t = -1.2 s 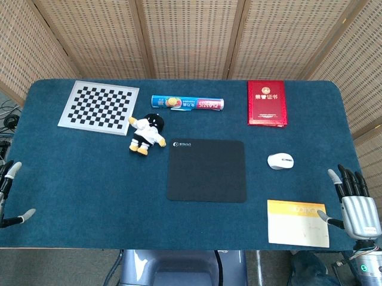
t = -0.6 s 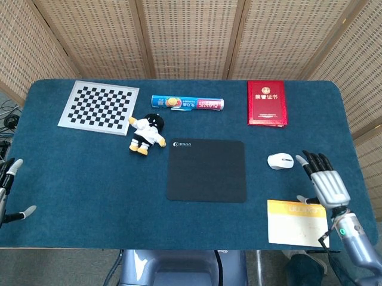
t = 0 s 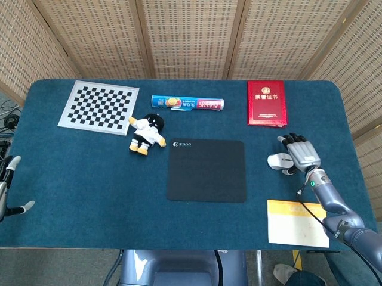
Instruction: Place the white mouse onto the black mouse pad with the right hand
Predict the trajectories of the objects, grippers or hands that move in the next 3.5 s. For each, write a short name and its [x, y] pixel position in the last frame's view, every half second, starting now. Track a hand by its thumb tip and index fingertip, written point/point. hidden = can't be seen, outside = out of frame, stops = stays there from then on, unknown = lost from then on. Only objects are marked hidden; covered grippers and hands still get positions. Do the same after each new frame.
white mouse: [281, 161] [280, 161] [269, 160] [226, 172] [204, 176] [200, 173] [194, 170] [193, 170]
right hand: [282, 172]/[278, 138] [282, 173]/[276, 144] [272, 169]/[266, 148] [230, 176]/[216, 163] [201, 176]/[191, 175] [198, 175]/[187, 173] [193, 175]/[182, 172] [209, 167]/[198, 158]

